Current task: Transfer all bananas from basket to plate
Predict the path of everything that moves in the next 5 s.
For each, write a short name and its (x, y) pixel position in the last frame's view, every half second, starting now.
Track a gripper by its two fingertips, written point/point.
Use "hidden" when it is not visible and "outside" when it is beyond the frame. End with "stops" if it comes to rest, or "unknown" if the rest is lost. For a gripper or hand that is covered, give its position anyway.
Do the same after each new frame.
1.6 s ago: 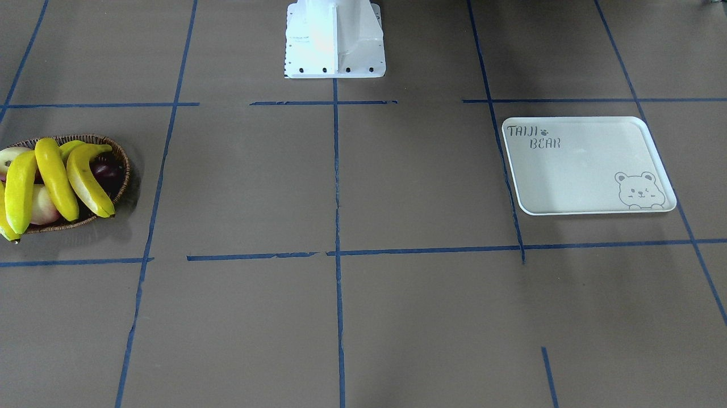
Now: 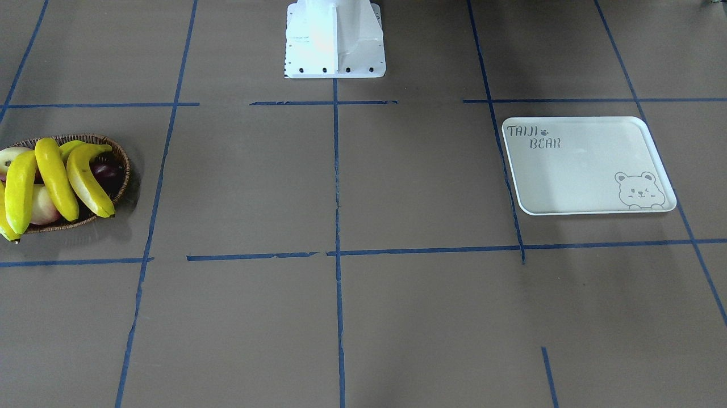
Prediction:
robot's right gripper: outside outside outside outside outside outside outside (5, 181)/outside (30, 177)/outside (32, 174)/(1, 174) (41, 172)/(10, 172)

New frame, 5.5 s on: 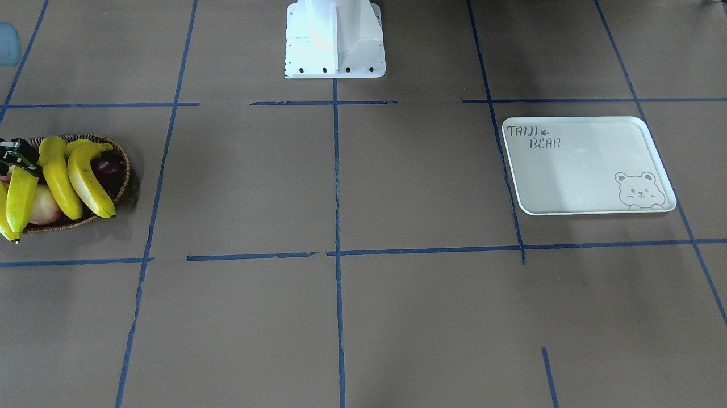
bright yellow banana: (22, 194) (21, 195) (19, 197) (15, 200) (11, 194) (6, 187) (5, 172) (3, 155) (10, 140) (85, 135) (159, 130)
robot's right gripper: (42, 172)/(11, 172) (41, 173)/(12, 173) (43, 176)/(14, 175) (40, 177)/(18, 177) (38, 173)/(19, 173) (30, 167)/(11, 167) (14, 159)/outside outside outside (17, 132)/outside (150, 113)/(132, 123)

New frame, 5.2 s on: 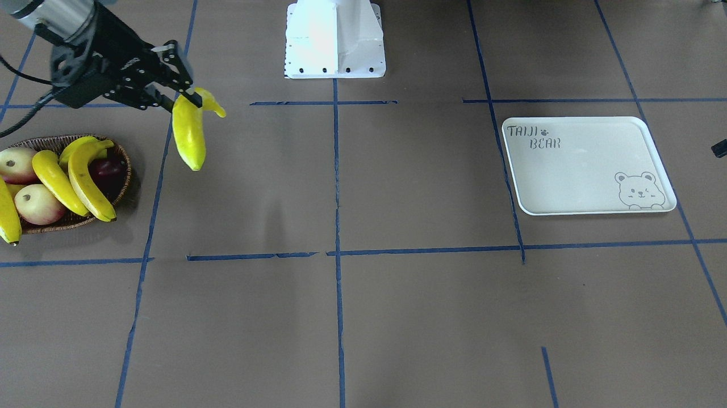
bright yellow banana: (191, 128) (237, 120) (283, 112) (329, 104) (337, 101) (338, 100) (338, 100) (338, 99) (338, 97) (341, 103) (392, 124)
robot's left gripper: outside/(713, 155) (668, 167)/(645, 162) (565, 170)/(537, 162) (482, 167)/(455, 159) (398, 138)/(378, 126) (361, 120)/(339, 107) (347, 114)/(325, 101) (335, 112)/(320, 103) (333, 110)/(323, 105) (335, 114)/(326, 109) (371, 153)/(361, 150)
robot's right gripper: (204, 103)/(187, 113) (290, 83)/(273, 92) (332, 81)/(314, 89) (341, 80)/(324, 89) (344, 78)/(327, 87) (346, 76)/(328, 85) (346, 76)/(328, 85) (345, 75)/(327, 84) (348, 70)/(321, 85) (353, 58)/(311, 80) (330, 58)/(288, 80)

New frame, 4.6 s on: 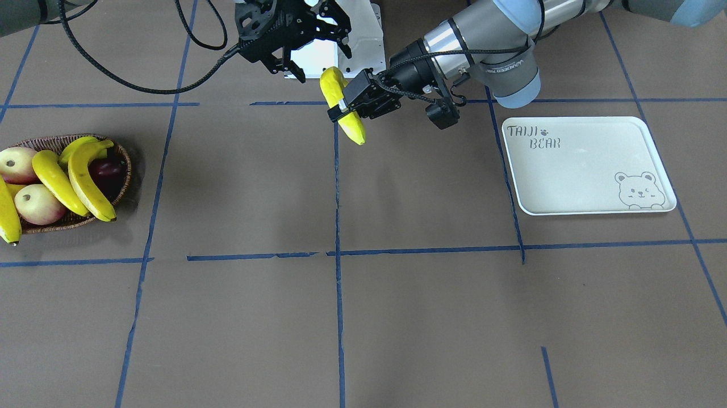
bright yellow banana: (342, 105) (413, 132) (485, 157) (559, 146) (613, 140) (627, 146) (631, 159) (635, 171) stops
robot's left gripper: (340, 122)/(330, 118) (392, 164)/(382, 163) (491, 173)/(481, 173) (583, 162)/(572, 164) (619, 155)/(608, 157) (632, 163)/(619, 166) (637, 172)/(624, 175) (650, 173)/(627, 179) (664, 168)/(632, 176) (668, 162)/(641, 166) (636, 169)/(609, 171)
robot's right gripper: (348, 56)/(306, 79) (324, 61)/(282, 83) (300, 80)/(257, 99) (287, 93)/(244, 109) (284, 96)/(241, 111) (284, 97)/(240, 112) (284, 97)/(240, 113) (283, 97)/(240, 113) (276, 99)/(232, 114) (217, 119)/(175, 127) (156, 139)/(116, 136)

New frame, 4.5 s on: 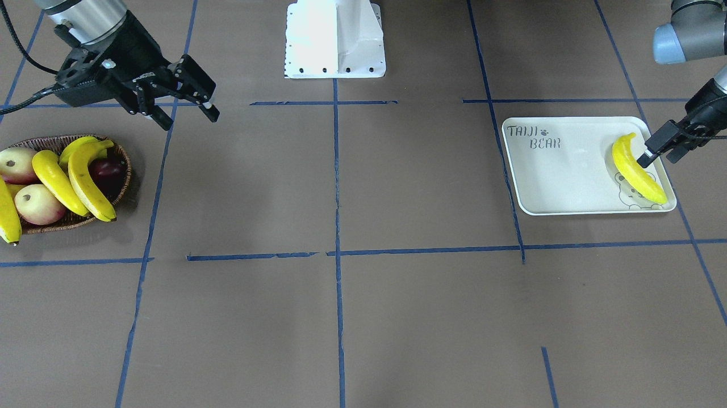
curved darker yellow banana: (87, 179) (87, 179) (87, 179) (87, 179) (88, 179) (89, 179) (90, 179) (100, 176) (139, 161) (200, 150) (249, 138)
robot's left gripper: (668, 162)/(640, 166) (636, 169)/(608, 171) (581, 167)/(555, 168) (559, 169)/(532, 170) (557, 169)/(530, 170) (556, 170)/(529, 171) (553, 173)/(526, 173) (551, 173)/(524, 174) (539, 173)/(512, 174) (500, 171)/(474, 175) (443, 160)/(420, 168)
robot's right gripper: (216, 119)/(173, 127) (155, 139)/(116, 136) (121, 148)/(81, 142) (108, 158)/(63, 156) (107, 166)/(62, 163) (110, 164)/(68, 161) (102, 161)/(69, 160) (93, 155)/(72, 154) (115, 137)/(92, 137) (211, 127)/(190, 127) (264, 116)/(243, 113)

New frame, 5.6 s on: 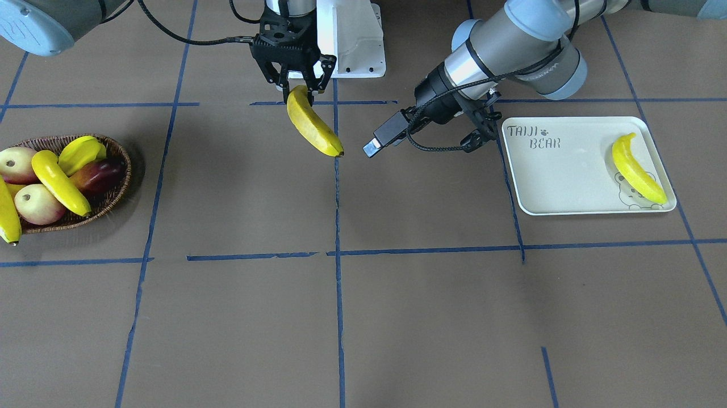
curved darker yellow banana: (311, 124) (315, 123) (319, 123) (321, 122) (321, 121) (324, 122) (339, 133) (355, 144) (381, 154) (490, 160) (553, 152)
robot's left gripper: (391, 143)/(368, 153) (362, 129)/(338, 138) (342, 124)/(317, 132) (334, 123)/(310, 132) (326, 127)/(312, 132) (324, 128)/(315, 131) (326, 131)/(317, 134) (336, 144)/(327, 148) (381, 165)/(374, 170) (490, 170)/(483, 175) (564, 158)/(556, 163)
robot's right gripper: (310, 105)/(289, 102) (318, 105)/(298, 102) (321, 104)/(300, 102) (321, 103)/(301, 101) (321, 103)/(300, 101) (326, 97)/(295, 95) (333, 81)/(287, 79) (312, 51)/(265, 52) (286, 39)/(237, 39) (267, 52)/(217, 50) (261, 62)/(213, 59)

